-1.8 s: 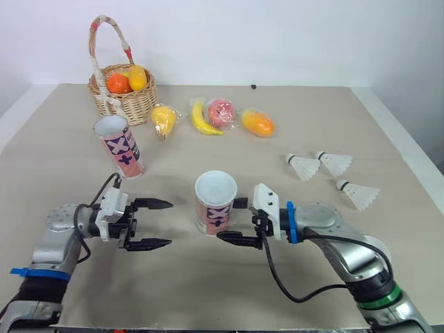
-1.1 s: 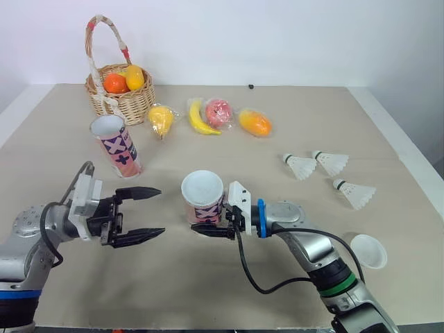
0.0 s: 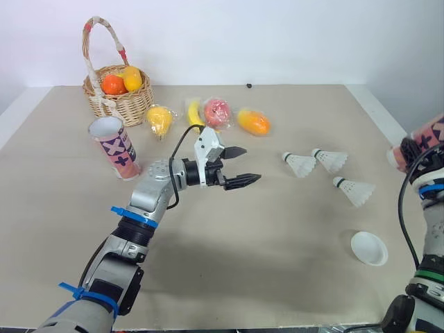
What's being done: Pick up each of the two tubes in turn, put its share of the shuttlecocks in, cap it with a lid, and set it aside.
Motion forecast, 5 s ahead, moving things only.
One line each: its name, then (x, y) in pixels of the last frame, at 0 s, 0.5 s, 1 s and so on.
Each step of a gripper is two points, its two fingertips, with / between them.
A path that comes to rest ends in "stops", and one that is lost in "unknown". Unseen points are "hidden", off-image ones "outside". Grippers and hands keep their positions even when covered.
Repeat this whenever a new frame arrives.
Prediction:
pink shuttlecock tube: (425, 144) (427, 156) (430, 169) (431, 178) (426, 176) (423, 174) (425, 178) stops
pink shuttlecock tube: (115, 148) (114, 149) (114, 149) (113, 150) (111, 152) (111, 152) (114, 149) (115, 148) (115, 148) (122, 144) (128, 139)
white shuttlecock: (354, 190) (353, 189) (351, 188) (350, 187) (347, 186) (345, 185) hidden hidden (349, 187) stops
white round lid: (369, 248) (368, 247) (368, 245) (367, 244) (365, 242) (363, 241) (365, 243) hidden hidden hidden hidden
left gripper: (247, 151)/(262, 176) (249, 152)/(264, 178) (251, 153)/(266, 181) (251, 155)/(265, 184) (240, 162)/(253, 190) (219, 169)/(234, 194) (160, 176)/(184, 190) (131, 174)/(159, 181) (111, 169)/(140, 171) (116, 159)/(145, 160) (121, 150)/(150, 150)
right gripper: (416, 133)/(402, 141) (417, 151)/(399, 159) (417, 168)/(396, 178) (417, 186)/(393, 194) (415, 203)/(390, 205) (391, 209)/(367, 209) (274, 168)/(262, 190) (242, 163)/(231, 190) (230, 168)/(218, 195) (234, 168)/(221, 194) (238, 167)/(224, 192)

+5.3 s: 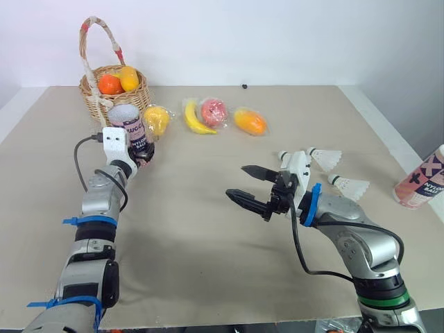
pink shuttlecock tube: (132, 136) (147, 148) (161, 161) (176, 173) (176, 186) (178, 193) (182, 193) (187, 188) (185, 187) (188, 187) (190, 186)
white shuttlecock: (296, 162) (296, 162) (297, 162) (298, 162) (296, 162) (293, 160) (288, 157) (244, 148) (209, 158) (205, 161) (209, 161)
left gripper: (123, 144)/(153, 144) (140, 154)/(162, 162) (157, 164)/(171, 180) (173, 173)/(180, 198) (173, 186)/(176, 211) (175, 194)/(176, 219) (179, 194)/(180, 220) (183, 190)/(184, 215) (181, 189)/(183, 214) (184, 189)/(186, 214) (186, 188)/(188, 213)
right gripper: (241, 167)/(225, 191) (256, 169)/(239, 193) (272, 171)/(252, 194) (287, 173)/(265, 196) (297, 172)/(275, 182) (297, 167)/(280, 170) (285, 159)/(276, 161) (243, 155)/(237, 162) (211, 163)/(206, 170) (205, 156)/(198, 192) (210, 152)/(203, 190)

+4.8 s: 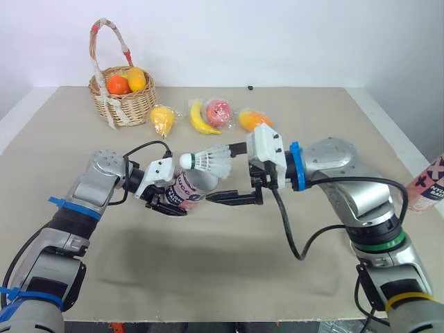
white shuttlecock: (207, 161) (212, 162) (219, 161) (198, 171) hidden hidden hidden hidden hidden hidden hidden
white shuttlecock: hidden hidden hidden (354, 190) (354, 190) (355, 190) (357, 190) (360, 189) (335, 185) (269, 178) (204, 171)
right gripper: (210, 152)/(205, 198) (210, 153)/(201, 178) (218, 164)/(215, 169) (190, 169)/(191, 183) (227, 158)/(228, 180) (327, 189)/(317, 202) (380, 204)/(363, 211) (364, 196)/(351, 200) (332, 188)/(325, 191) (266, 178)/(264, 189) (200, 169)/(203, 186)

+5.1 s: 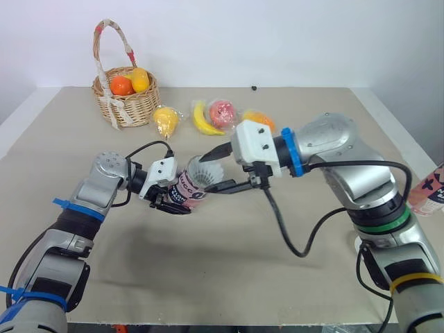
white shuttlecock: (205, 173) (201, 177) (198, 178) (196, 178) (196, 178) hidden hidden hidden hidden hidden hidden
white shuttlecock: hidden (335, 162) (330, 160) (327, 158) (311, 156) (247, 158) (205, 166) (201, 175) stops
right gripper: (198, 161)/(203, 190) (314, 139)/(298, 162) (342, 173)/(321, 182) (328, 165)/(311, 169) (308, 158)/(302, 162) (249, 163)/(245, 169) (206, 163)/(207, 181) (199, 151)/(206, 187) (202, 164)/(203, 170) (194, 179)/(198, 182) (198, 167)/(201, 172)

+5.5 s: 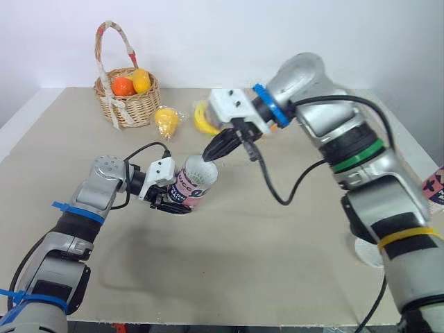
pink shuttlecock tube: (435, 187) (434, 185) (433, 185) (427, 178) (427, 178) (425, 177) (424, 176) hidden (424, 176) stops
pink shuttlecock tube: (192, 183) (205, 179) (216, 207) (222, 210) (218, 206) (217, 202) (216, 199) (215, 198) stops
white shuttlecock: (199, 174) (205, 160) (218, 196) (224, 198) (219, 196) (218, 190) (217, 187) (216, 186) hidden hidden (214, 183)
white round lid: (373, 250) (374, 252) (371, 247) (368, 244) (368, 244) (322, 208) (273, 179) (230, 172) (214, 179) (215, 180) (207, 172)
left gripper: (190, 187)/(192, 211) (215, 185)/(223, 210) (221, 212)/(226, 239) (228, 213)/(233, 240) (223, 208)/(230, 234) (223, 205)/(229, 230) (222, 202)/(228, 228) (221, 202)/(227, 227) (221, 201)/(226, 226) stops
right gripper: (203, 156)/(205, 161) (257, 137)/(257, 142) (338, 190)/(334, 209) (375, 210)/(370, 226) (368, 221)/(363, 235) (321, 188)/(318, 197) (268, 160)/(267, 166) (219, 152)/(220, 158) (202, 162)/(204, 168) (204, 164)/(207, 169) (193, 156)/(196, 161)

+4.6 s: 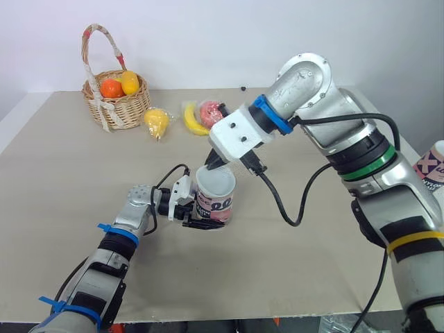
white round lid: (216, 180) (205, 171) (211, 172) (216, 173) (222, 165) (219, 175) (218, 178) (217, 179) (216, 172) (219, 169) (225, 182)
right gripper: (205, 164)/(207, 169) (190, 154)/(194, 159) (196, 154)/(199, 159) (202, 154)/(205, 160) (207, 146)/(209, 151) (205, 159)/(208, 165) (203, 163)/(207, 169) (203, 164)/(206, 169) (201, 156)/(204, 161) (203, 153)/(206, 158) (209, 168)/(212, 173)

